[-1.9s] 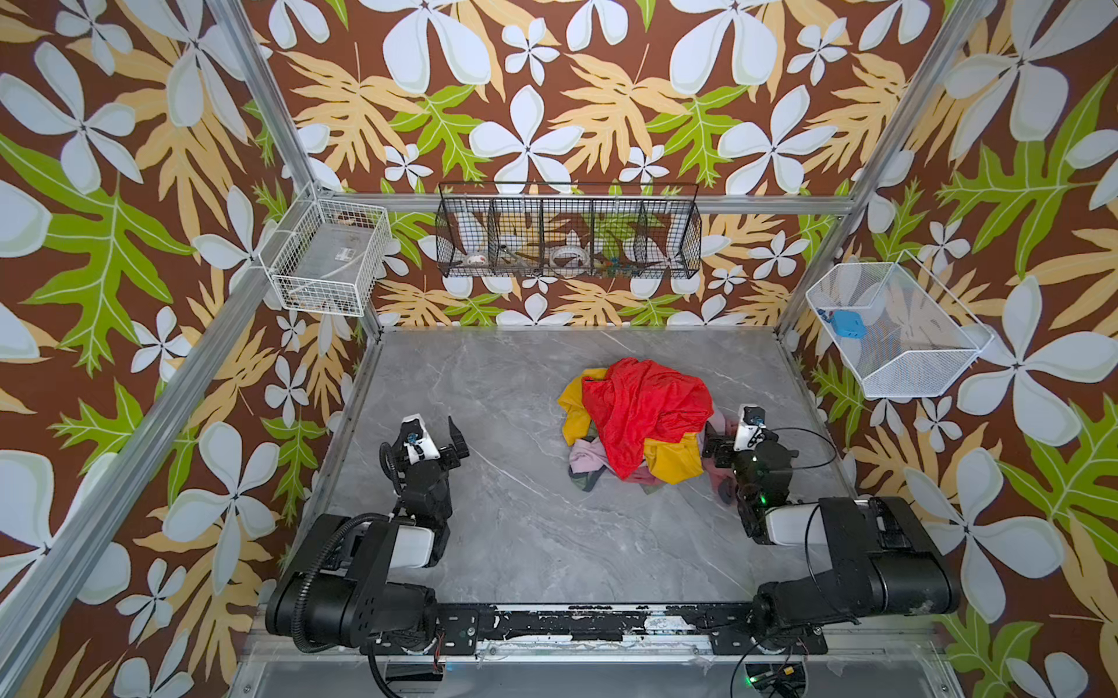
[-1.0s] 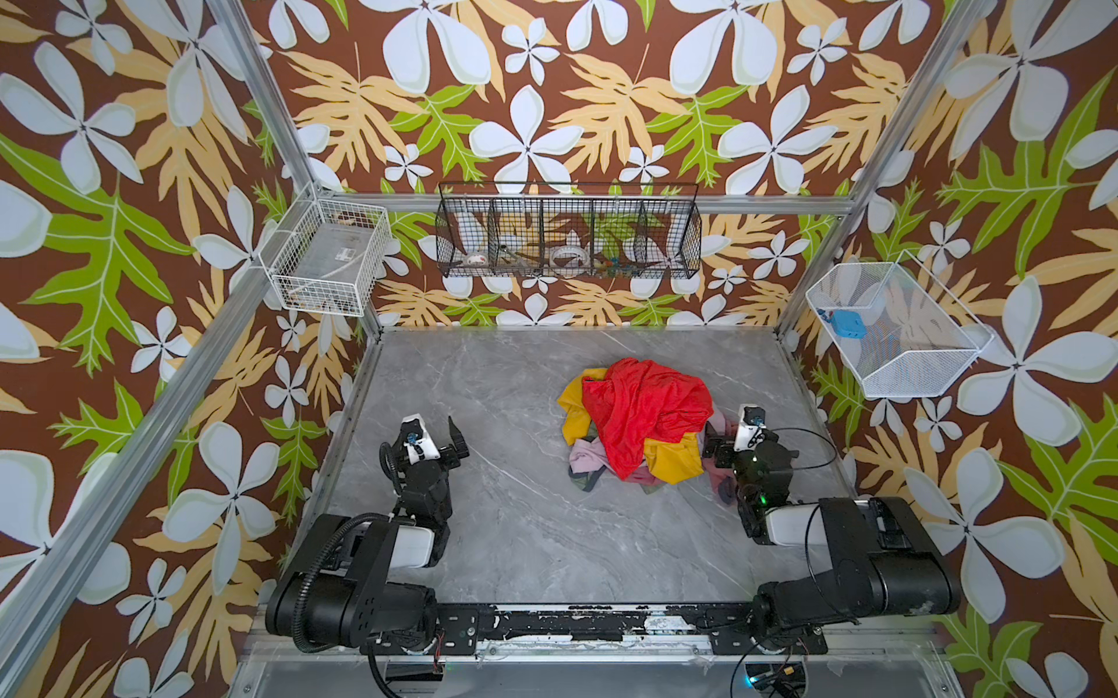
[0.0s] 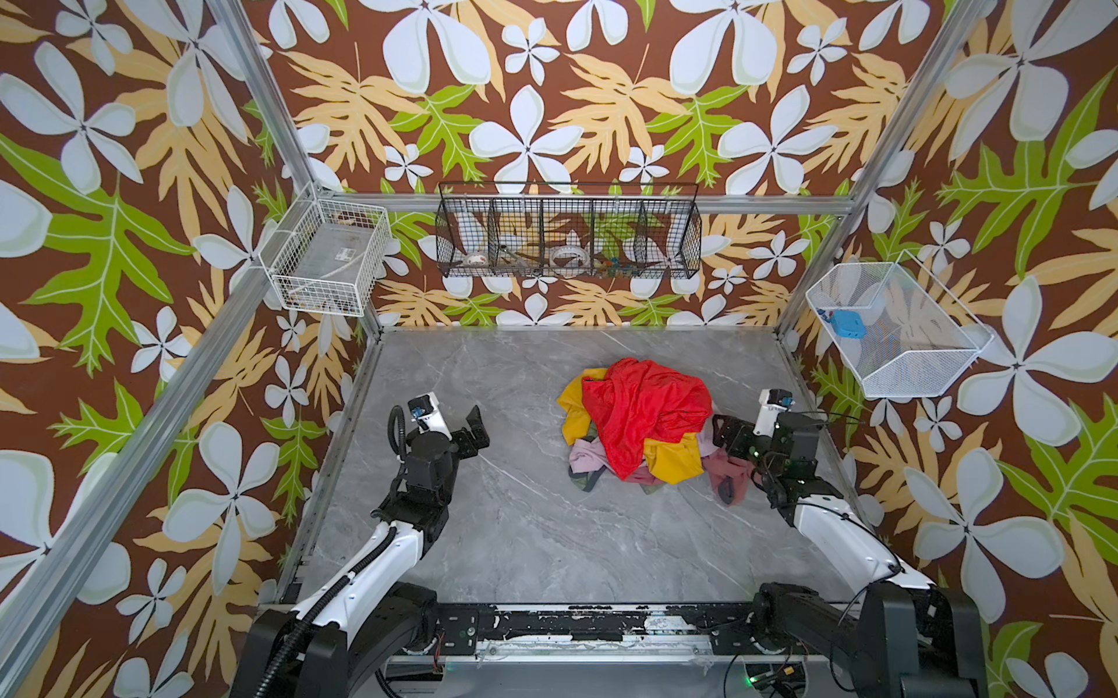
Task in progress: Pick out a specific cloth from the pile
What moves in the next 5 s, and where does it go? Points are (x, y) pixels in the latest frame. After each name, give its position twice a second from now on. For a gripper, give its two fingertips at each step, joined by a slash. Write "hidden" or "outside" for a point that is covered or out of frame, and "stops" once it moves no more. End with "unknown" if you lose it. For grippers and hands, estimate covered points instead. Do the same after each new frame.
dusty pink printed shirt: (699, 457) (701, 457) (703, 457) (706, 457) (717, 456) (736, 444) (749, 433) (756, 426) (760, 419) (763, 386) (755, 341)
yellow cloth: (632, 428) (632, 428) (632, 428) (632, 428) (632, 428) (631, 430) (633, 431) (639, 433) (650, 435) (669, 428) (677, 411)
pale lilac cloth: (648, 443) (648, 443) (648, 443) (648, 443) (648, 443) (651, 439) (658, 436) (669, 436) (683, 436) (701, 429) (694, 417)
robot's left gripper: (434, 420)/(477, 408) (457, 419)/(499, 411) (460, 419)/(502, 411) (459, 420)/(501, 412) (462, 423)/(503, 414) (471, 425)/(512, 417) (485, 423)/(525, 418) (504, 423)/(544, 421) (558, 423)/(598, 430) (589, 420)/(629, 429) (591, 422)/(631, 431)
robot's right gripper: (715, 417)/(749, 429) (729, 443)/(756, 459) (735, 450)/(752, 460) (734, 454)/(737, 456) (746, 429)/(747, 430) (758, 397)/(760, 397) (776, 371)/(777, 372) (790, 354)/(792, 355) (793, 335)/(794, 336) (793, 286)/(794, 287) (755, 245)/(755, 246)

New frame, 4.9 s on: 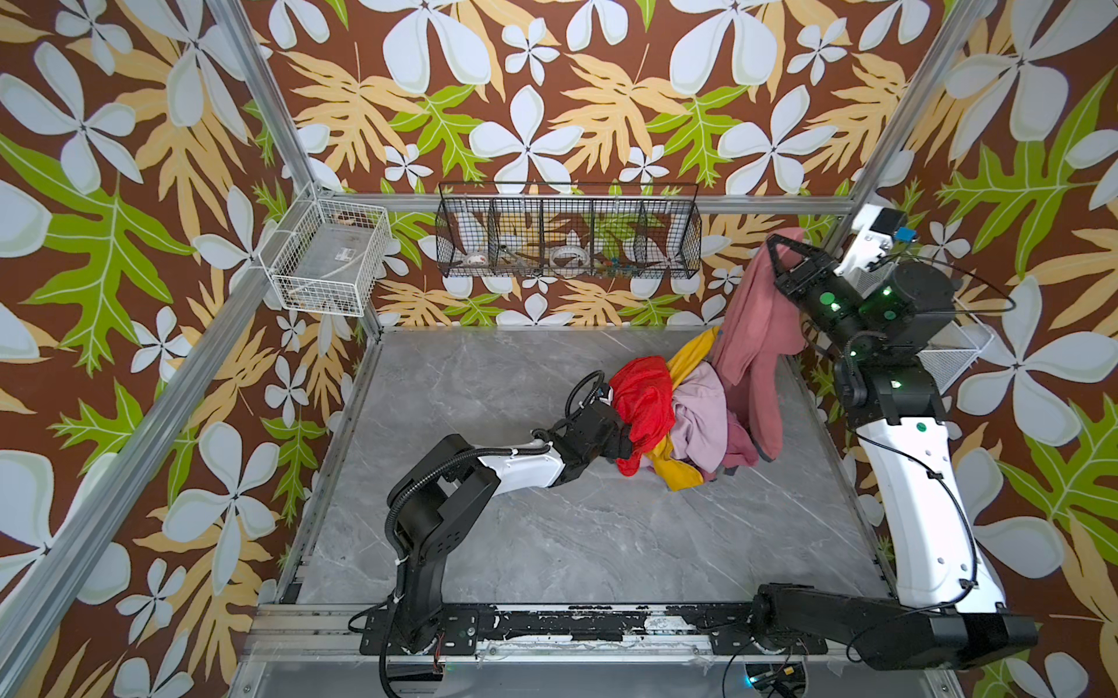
dusty pink printed shirt: (756, 346) (748, 325) (751, 308) (741, 317) (709, 371) (700, 386) (695, 399) (696, 400) (694, 399) (690, 392) (661, 387)
red cloth: (639, 410) (632, 407) (628, 407) (625, 408) (622, 413) (611, 422) (602, 428) stops
pale lilac cloth: (697, 419) (683, 412) (708, 414) (727, 417) stops
robot's left gripper: (591, 423)/(631, 431) (588, 423)/(628, 432) (588, 424)/(628, 433) (585, 424)/(626, 434) (583, 414)/(625, 423) (562, 411)/(607, 420) (579, 397)/(623, 413) (634, 382)/(674, 409) (656, 373)/(658, 375) (642, 334)/(645, 335) (618, 282)/(620, 283)
robot's right gripper: (770, 238)/(771, 239) (770, 205)/(771, 206) (767, 177)/(768, 178) (737, 201)/(737, 202) (669, 275)/(670, 275) (658, 313)/(659, 314) (661, 329)/(662, 330) (664, 330)/(665, 330) (682, 335)/(690, 337) (688, 339)/(728, 346) (696, 350)/(743, 355)

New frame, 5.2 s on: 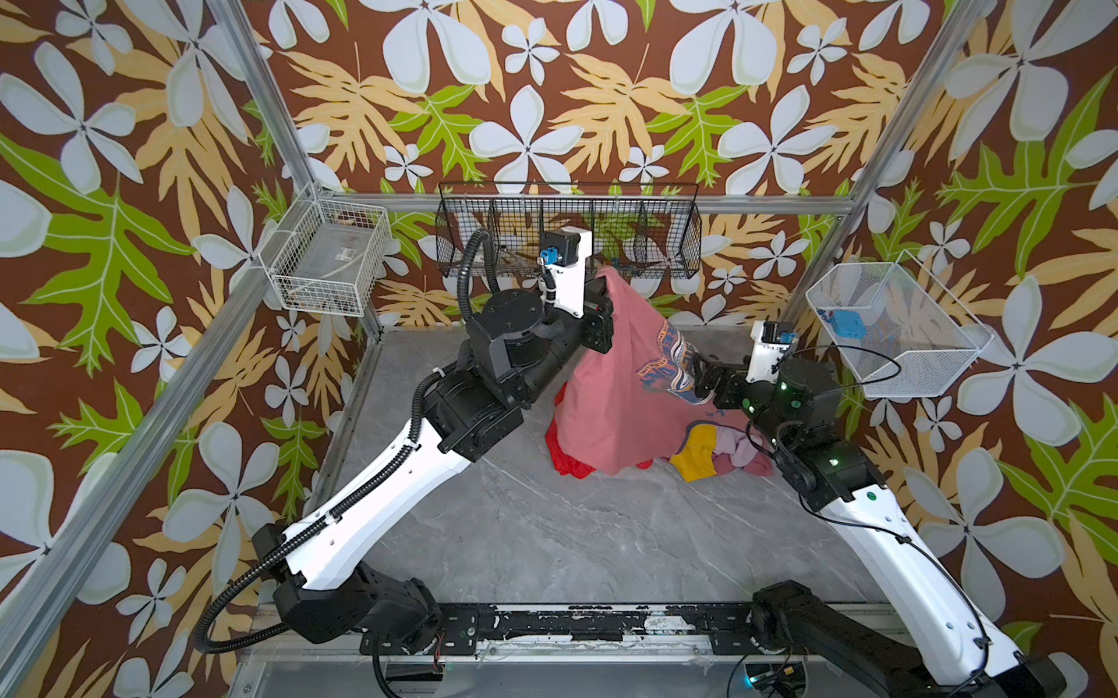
dusty pink printed shirt: (643, 386) (624, 366) (537, 370) (485, 398) (419, 436) (433, 436) (439, 446) (445, 461) stops
robot's left gripper: (610, 272)/(613, 273) (564, 241)/(568, 241) (459, 237)/(462, 237) (362, 270)/(366, 270) (338, 285)/(342, 284) (396, 308)/(399, 308) (434, 345)/(436, 345) (400, 416)/(402, 415) (400, 462)/(402, 460) (379, 479)/(414, 456) (375, 453)/(420, 430)
robot's right gripper: (695, 356)/(742, 359) (696, 363)/(745, 367) (693, 360)/(741, 365) (689, 359)/(736, 365) (688, 361)/(735, 367) (686, 362)/(731, 368) (685, 364)/(730, 371) (682, 365)/(726, 372) (682, 365)/(726, 372) (679, 371)/(723, 377) (675, 373)/(719, 378)

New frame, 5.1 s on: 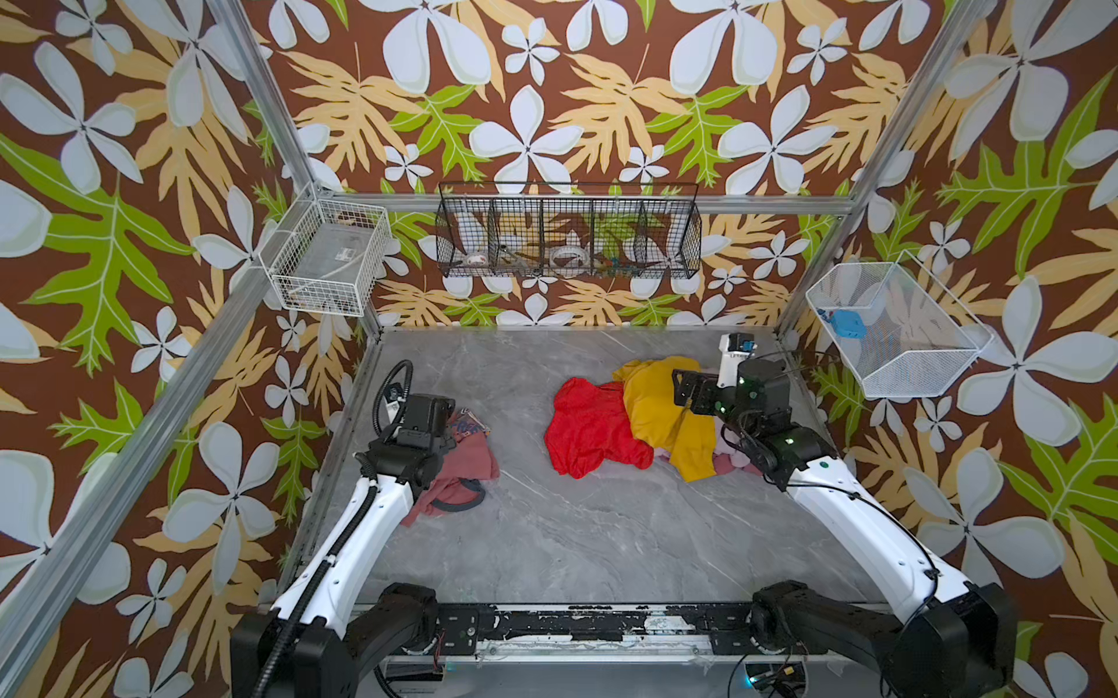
dusty pink printed shirt: (445, 464) (445, 466) (445, 466) (447, 442) (450, 409) stops
robot's left gripper: (387, 448)/(433, 429) (427, 456)/(471, 449) (451, 461)/(478, 458) (460, 435)/(468, 434) (460, 395)/(468, 394) (456, 402)/(464, 401) (443, 404)/(472, 401) (432, 401)/(473, 396) (433, 405)/(476, 395) (428, 421)/(472, 407) (408, 435)/(452, 417)
robot's right gripper: (673, 372)/(717, 377) (674, 369)/(717, 374) (676, 370)/(721, 373) (678, 371)/(724, 374) (688, 370)/(735, 375) (692, 383)/(739, 389) (687, 385)/(733, 388) (690, 385)/(736, 388) (700, 402)/(747, 403) (711, 438)/(759, 441) (722, 427)/(763, 430)

